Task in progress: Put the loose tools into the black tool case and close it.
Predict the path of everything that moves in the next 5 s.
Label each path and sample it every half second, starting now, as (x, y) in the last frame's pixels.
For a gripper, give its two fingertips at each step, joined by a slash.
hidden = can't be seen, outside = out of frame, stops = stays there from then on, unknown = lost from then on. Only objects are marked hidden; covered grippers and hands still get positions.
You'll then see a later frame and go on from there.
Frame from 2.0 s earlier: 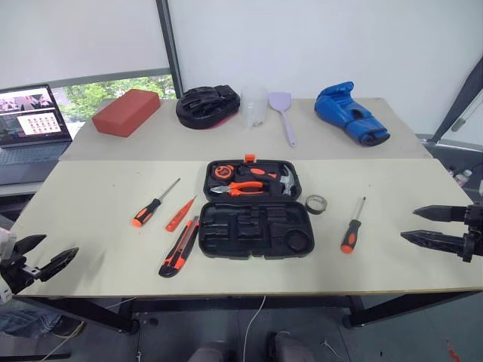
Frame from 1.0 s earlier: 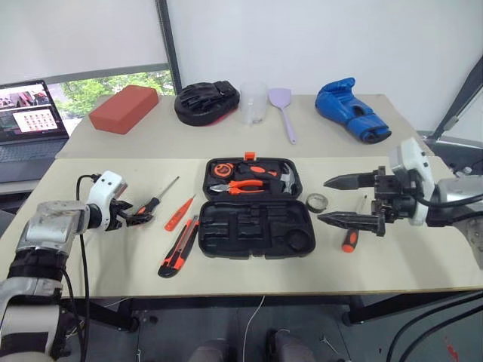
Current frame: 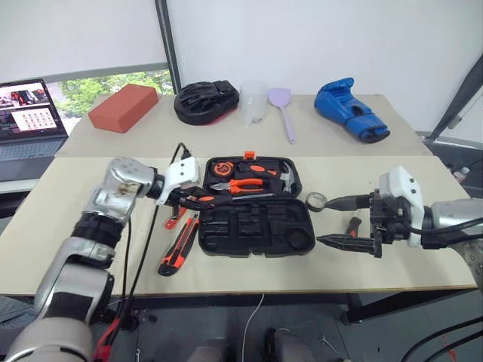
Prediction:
black and orange screwdriver: (228, 198) (238, 209) (239, 204) (241, 205) (244, 206) (241, 207) (236, 207) (232, 207) (226, 207) stops
black and orange screwdriver: (353, 228) (356, 228) (358, 228) (359, 229) (360, 230) (358, 229) (354, 226) (355, 208) (268, 198) (261, 210) (262, 212)
black and orange utility knife: (180, 246) (181, 245) (183, 244) (184, 243) (186, 242) (184, 243) (180, 245) (177, 247) (171, 250) stops
roll of black tape: (316, 201) (318, 202) (319, 202) (320, 203) (321, 203) (319, 203) (314, 202) (310, 201) (306, 201) hidden hidden
black tool case: (255, 209) (257, 208) (257, 207) (259, 207) (260, 207) (258, 207) (253, 207) (249, 207) (244, 207) stops
left gripper: (212, 195)/(214, 207) (226, 204)/(227, 216) (227, 200)/(228, 221) (232, 200)/(233, 214) (237, 201)/(238, 208) (235, 197)/(235, 210) (231, 193)/(232, 218) (225, 190)/(227, 223) (211, 197)/(213, 228) (205, 201)/(207, 231) (205, 198)/(206, 229)
right gripper: (323, 205)/(316, 238) (323, 205)/(314, 238) (321, 205)/(312, 238) (324, 205)/(313, 237) (326, 204)/(314, 236) (334, 210)/(327, 233) (342, 219)/(344, 230) (351, 206)/(361, 205) (260, 195)/(260, 201) (266, 204)/(265, 213) (258, 201)/(257, 209)

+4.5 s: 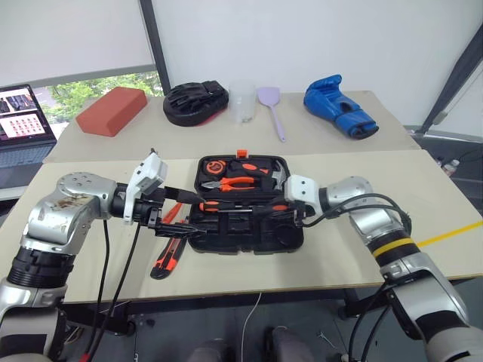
orange voltage tester pen: (170, 216) (170, 216) (170, 216) (170, 216) (169, 216) (168, 216) (169, 216) (170, 216) (175, 216) (174, 216) (165, 204)
left gripper: (205, 201)/(207, 231) (205, 198)/(206, 229) (204, 195)/(206, 226) (197, 198)/(201, 228) (178, 202)/(188, 229) (189, 194)/(197, 223) (179, 198)/(190, 224) (138, 214)/(158, 233) (136, 214)/(158, 229) (158, 207)/(177, 222) (158, 205)/(164, 210)
right gripper: (266, 204)/(265, 213) (258, 201)/(257, 209) (250, 198)/(249, 205) (250, 205)/(250, 209) (251, 192)/(251, 196) (245, 209)/(245, 213) (245, 205)/(246, 210) (259, 182)/(257, 193) (268, 196)/(262, 226) (269, 203)/(261, 239) (283, 214)/(272, 249)

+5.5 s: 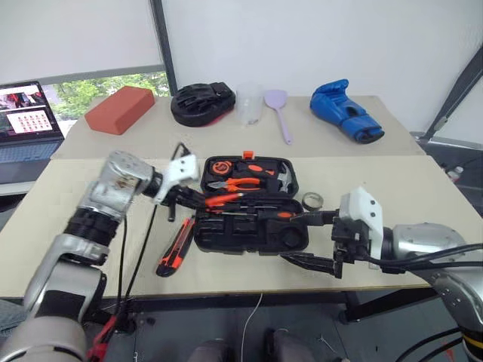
orange voltage tester pen: (222, 199) (230, 218) (229, 222) (229, 222) (229, 222) (229, 222) (229, 222) (229, 225) stops
left gripper: (206, 198)/(207, 207) (216, 213)/(217, 222) (222, 213)/(218, 226) (227, 210)/(226, 214) (229, 217)/(228, 220) (223, 215)/(222, 218) (224, 215)/(223, 218) (225, 217)/(224, 220) (229, 223)/(228, 226) (228, 220)/(227, 223) (147, 222)/(167, 241)
right gripper: (289, 219)/(280, 255) (289, 215)/(278, 249) (289, 213)/(275, 246) (288, 215)/(275, 247) (288, 215)/(273, 246) (286, 216)/(272, 247) (285, 217)/(271, 247) (286, 217)/(272, 246) (286, 216)/(271, 245) (286, 216)/(271, 245) (273, 208)/(265, 240)

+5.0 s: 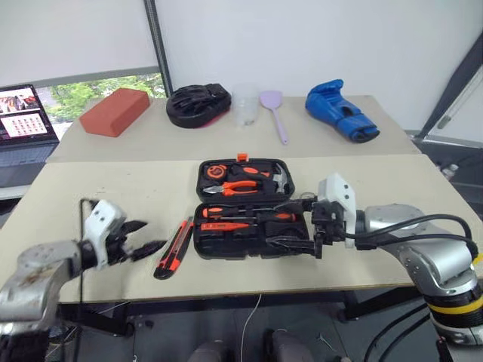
black and orange utility knife: (174, 249) (182, 245) (175, 243) (174, 181) (233, 243) stops
left gripper: (147, 222)/(167, 241) (152, 241)/(174, 258) (166, 241)/(182, 253) (165, 181)/(174, 193) (221, 234)/(218, 253) (228, 229)/(225, 249) (230, 223)/(227, 240) (230, 238)/(228, 243) (229, 227)/(228, 238) (225, 191)/(229, 226) (226, 197)/(228, 233)
right gripper: (273, 208)/(265, 240) (263, 218)/(259, 253) (264, 222)/(259, 259) (273, 229)/(269, 266) (278, 226)/(271, 261) (282, 228)/(273, 263) (283, 228)/(273, 262) (283, 228)/(274, 263) (294, 223)/(284, 256) (334, 197)/(322, 221) (323, 199)/(315, 213)

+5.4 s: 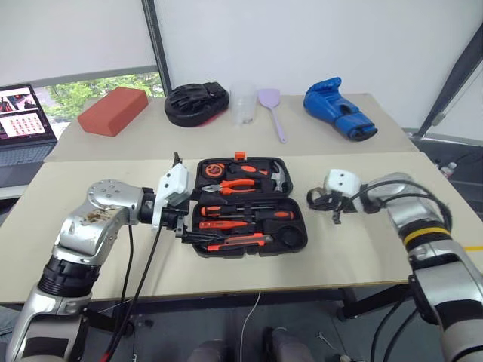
black and orange screwdriver: (229, 210) (231, 210) (231, 210) (231, 210) (231, 213) (230, 221) (230, 227) (230, 228) (229, 228) (229, 222) (232, 209)
black and orange screwdriver: (263, 216) (266, 216) (266, 216) (266, 216) (266, 220) (267, 229) (267, 236) (267, 238) (266, 237) (265, 230) (267, 214)
orange voltage tester pen: (224, 225) (227, 224) (227, 224) (226, 224) (226, 228) (225, 237) (224, 244) (223, 245) (222, 244) (223, 238) (227, 223)
black and orange utility knife: (235, 241) (237, 241) (237, 241) (236, 241) (236, 246) (236, 257) (234, 264) (233, 265) (232, 264) (233, 257) (237, 241)
roll of black tape: (317, 198) (305, 217) (293, 235) (293, 237) (294, 242) (296, 253) (296, 262) (295, 265) (293, 263) (293, 254) (294, 235)
black tool case: (248, 209) (250, 208) (250, 208) (250, 208) (250, 212) (250, 220) (250, 227) (250, 228) (248, 228) (248, 218) (251, 196)
left gripper: (227, 202)/(227, 238) (228, 209)/(227, 246) (228, 211)/(225, 247) (201, 215)/(199, 229) (189, 222)/(188, 225) (191, 235)/(190, 239) (188, 238)/(189, 244) (203, 211)/(204, 216) (208, 191)/(208, 195) (202, 183)/(202, 187) (198, 167)/(198, 171)
right gripper: (314, 200)/(309, 207) (302, 219)/(297, 233) (291, 235)/(293, 261) (310, 217)/(311, 229) (315, 216)/(315, 219) (311, 229)/(311, 234) (313, 237)/(312, 243) (300, 208)/(299, 214) (288, 189)/(288, 194) (292, 182)/(292, 186) (299, 164)/(299, 169)

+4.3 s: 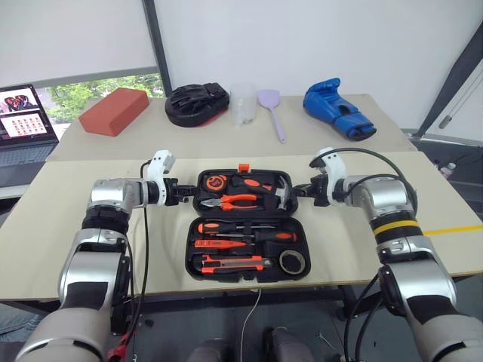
black and orange screwdriver: (228, 227) (231, 214) (232, 205) hidden hidden hidden hidden hidden hidden hidden hidden
black and orange screwdriver: (265, 236) (266, 220) (266, 211) hidden hidden hidden hidden hidden hidden hidden hidden
orange voltage tester pen: (221, 244) (225, 229) (226, 218) hidden hidden hidden hidden hidden hidden hidden hidden
black and orange utility knife: (231, 263) (235, 247) (235, 234) (232, 239) hidden hidden hidden hidden hidden hidden hidden
roll of black tape: (292, 262) (293, 243) (291, 231) (286, 239) hidden hidden hidden hidden hidden hidden hidden
black tool case: (247, 227) (250, 205) (251, 199) (249, 219) (255, 221) (261, 223) stops
left gripper: (204, 189)/(204, 193) (200, 173)/(200, 178) (192, 173)/(196, 178) (167, 186)/(180, 196) (188, 202)/(194, 209) (209, 218)/(208, 222) (239, 200)/(238, 203) (257, 212)/(256, 214) (256, 212)/(255, 214) (258, 214)/(257, 217) (260, 216)/(259, 218)
right gripper: (289, 189)/(289, 193) (296, 171)/(296, 176) (306, 175)/(303, 181) (330, 200)/(320, 212) (316, 215)/(312, 223) (303, 230)/(303, 233) (295, 242)/(295, 244) (286, 244)/(286, 247) (293, 243)/(293, 246) (295, 245)/(295, 247) (291, 234)/(291, 237)

